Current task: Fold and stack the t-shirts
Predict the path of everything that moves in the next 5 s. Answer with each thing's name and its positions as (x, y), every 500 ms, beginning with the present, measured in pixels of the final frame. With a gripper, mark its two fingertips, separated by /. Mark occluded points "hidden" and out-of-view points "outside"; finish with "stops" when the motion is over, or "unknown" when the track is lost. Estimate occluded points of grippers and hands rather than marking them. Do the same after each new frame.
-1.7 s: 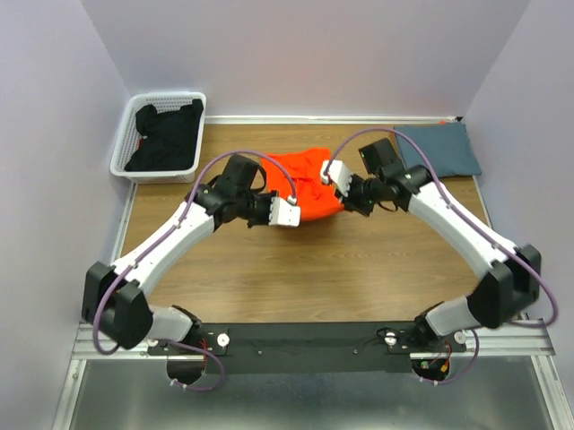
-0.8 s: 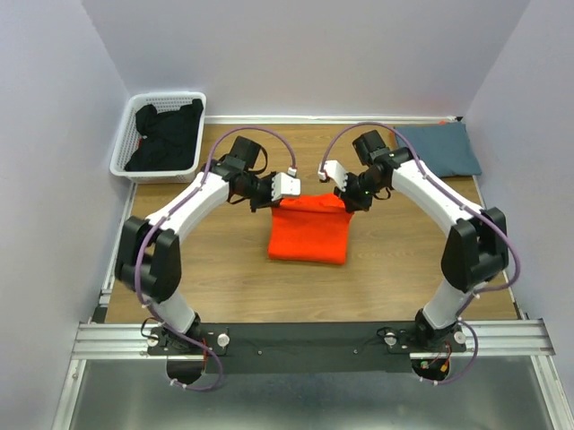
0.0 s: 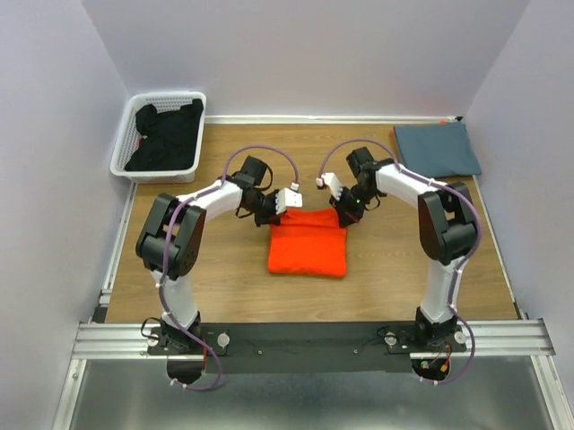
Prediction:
orange t-shirt: (309, 243) (304, 265) (304, 265) (305, 266) (305, 266) (305, 262) stops
robot's left gripper: (279, 224)/(279, 224) (283, 226)/(283, 233) (304, 232)/(303, 244) (305, 241)/(305, 241) (308, 239)/(308, 239) (310, 228)/(310, 228) (308, 226)/(308, 226) (307, 226)/(307, 226) (303, 202)/(303, 214) (281, 209)/(283, 222) (280, 218)/(282, 229)
robot's right gripper: (340, 227)/(340, 227) (334, 229)/(336, 226) (315, 220)/(317, 219) (308, 227)/(309, 227) (307, 240)/(308, 240) (307, 243)/(308, 243) (307, 243)/(308, 243) (308, 242)/(309, 242) (316, 204)/(324, 197) (337, 221)/(343, 217) (340, 233)/(345, 229)

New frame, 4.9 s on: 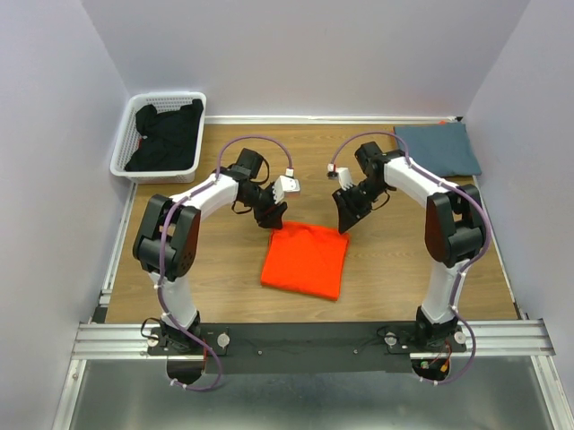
orange t-shirt: (305, 260) (305, 259) (304, 252) (309, 240) (311, 225) (311, 225) (315, 212) (315, 212) (313, 211) (310, 209) (308, 207)
robot's left gripper: (280, 216)/(282, 228) (281, 220)/(281, 220) (278, 212)/(278, 212) (282, 204)/(282, 204) (268, 177)/(279, 190) (291, 201)/(302, 204) (282, 191)/(293, 191) (301, 218)/(308, 214) (293, 220)/(300, 214) (300, 236)/(308, 229) (287, 222)/(297, 219)
robot's right gripper: (339, 232)/(345, 228) (344, 234)/(344, 234) (346, 225)/(346, 225) (346, 212)/(346, 212) (334, 186)/(353, 176) (314, 194)/(327, 196) (323, 184)/(335, 191) (316, 202)/(325, 216) (323, 197)/(330, 212) (315, 223)/(323, 239) (327, 211)/(335, 226)

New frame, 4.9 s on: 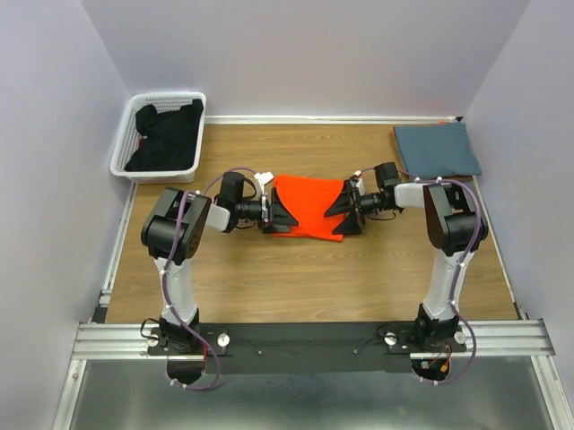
orange t-shirt: (309, 207) (308, 206) (308, 206) (308, 206) (309, 206) (313, 208) (315, 208) (313, 207) (315, 202) (333, 187) (371, 163)
robot's left gripper: (291, 228)/(298, 222) (295, 170)/(307, 188) (330, 237)/(329, 251) (333, 237)/(332, 246) (339, 237)/(339, 237) (346, 234)/(346, 234) (348, 218)/(348, 218) (350, 214)/(350, 214) (349, 215)/(349, 215) (322, 192)/(329, 216) (300, 196)/(310, 220)
robot's right gripper: (324, 216)/(331, 232) (343, 196)/(357, 203) (354, 202)/(373, 215) (352, 208)/(370, 223) (346, 209)/(361, 226) (341, 207)/(351, 224) (339, 204)/(343, 215) (335, 193)/(337, 201) (332, 193)/(332, 193) (343, 167)/(343, 167) (380, 138)/(380, 138)

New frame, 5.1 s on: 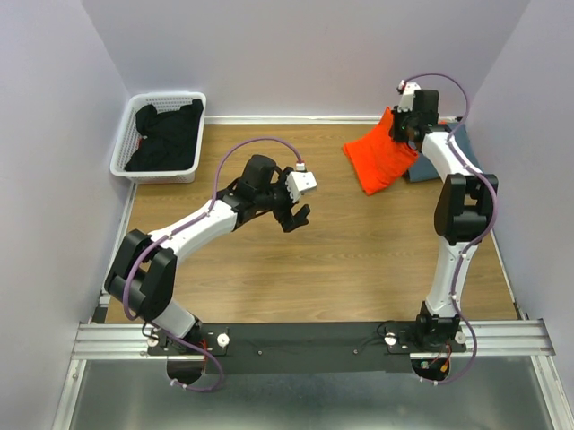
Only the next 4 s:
orange t-shirt: (381, 156) (398, 147) (411, 142) (417, 135) (425, 133) (429, 138) (433, 145) (438, 150) (438, 150)
robot's left gripper: (298, 197)/(308, 221) (296, 197)/(307, 221) (296, 197)/(307, 221) (296, 197)/(307, 221) (297, 195)/(308, 220) (296, 198)/(306, 222) (296, 201)/(306, 225) (291, 193)/(301, 217) (259, 150)/(278, 172)
robot's right gripper: (390, 133)/(390, 133) (403, 124)/(403, 124) (414, 118)/(414, 118) (420, 110)/(420, 110) (433, 109)/(433, 109) (440, 117)/(440, 117) (449, 124)/(449, 124) (447, 120)/(474, 112) (451, 94)/(484, 86)

